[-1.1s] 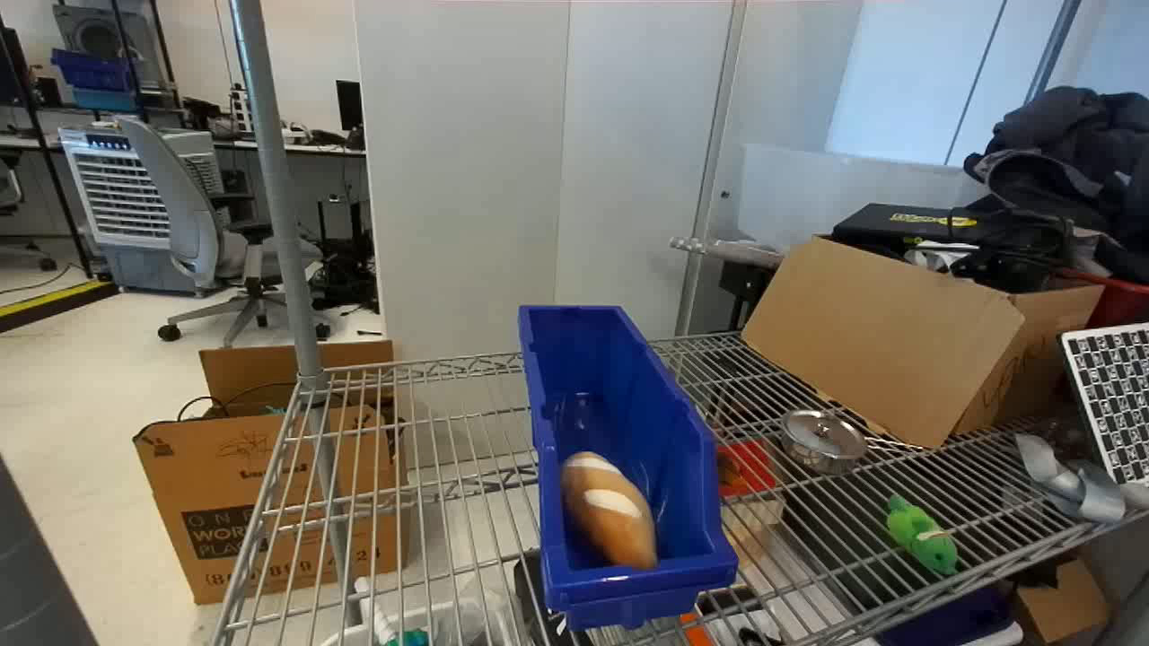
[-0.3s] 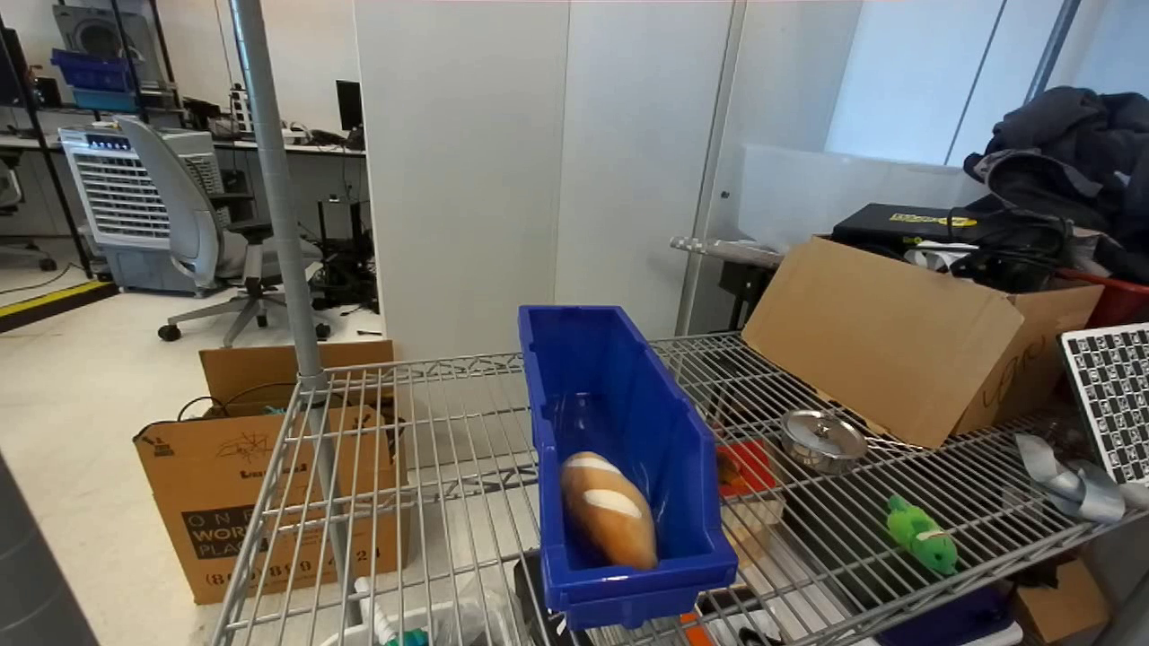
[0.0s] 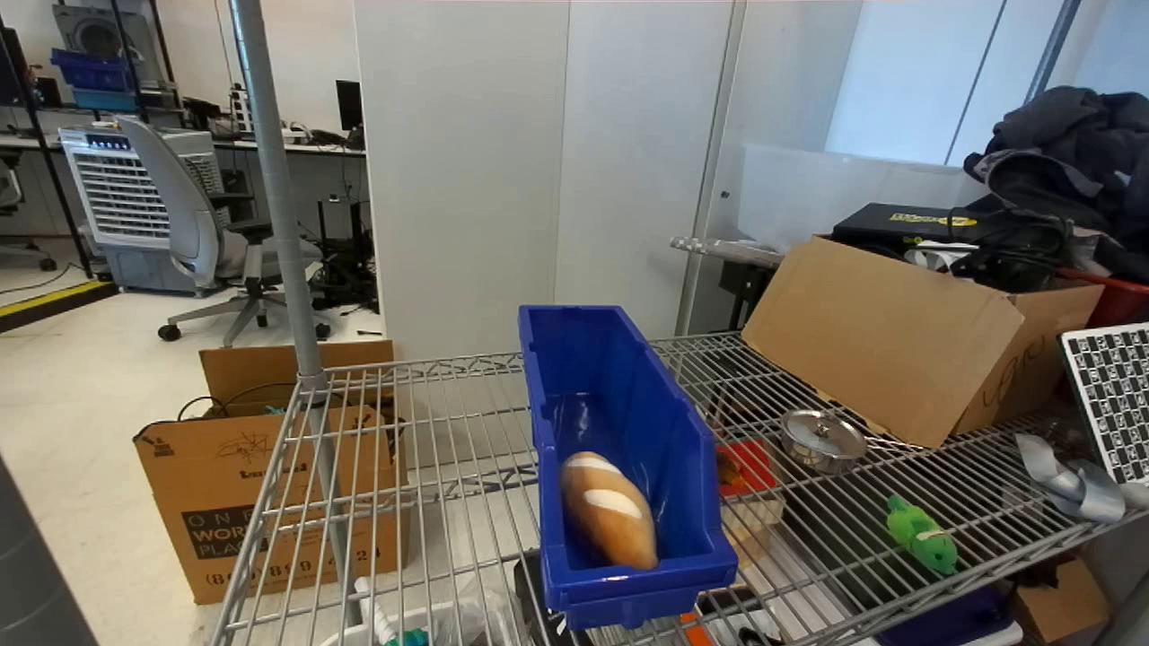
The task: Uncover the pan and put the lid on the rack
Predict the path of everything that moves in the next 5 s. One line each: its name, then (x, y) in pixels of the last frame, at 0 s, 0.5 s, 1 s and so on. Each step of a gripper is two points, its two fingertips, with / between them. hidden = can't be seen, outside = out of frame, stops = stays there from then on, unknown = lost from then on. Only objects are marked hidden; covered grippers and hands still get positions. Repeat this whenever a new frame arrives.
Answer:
round silver pan lid: (822, 434) (822, 434) (822, 434) (822, 434) (822, 434) (820, 433) (818, 431) (814, 418) (814, 407) (840, 500) (833, 558)
gripper: outside outside/(1052, 285) (984, 385)/(885, 376) (905, 380)/(821, 365) (887, 410)/(809, 394) (867, 430)/(792, 414) (835, 432)/(800, 424) (823, 421)/(807, 417) (820, 381)/(802, 377) (855, 497)/(834, 497) (841, 545)/(821, 547)

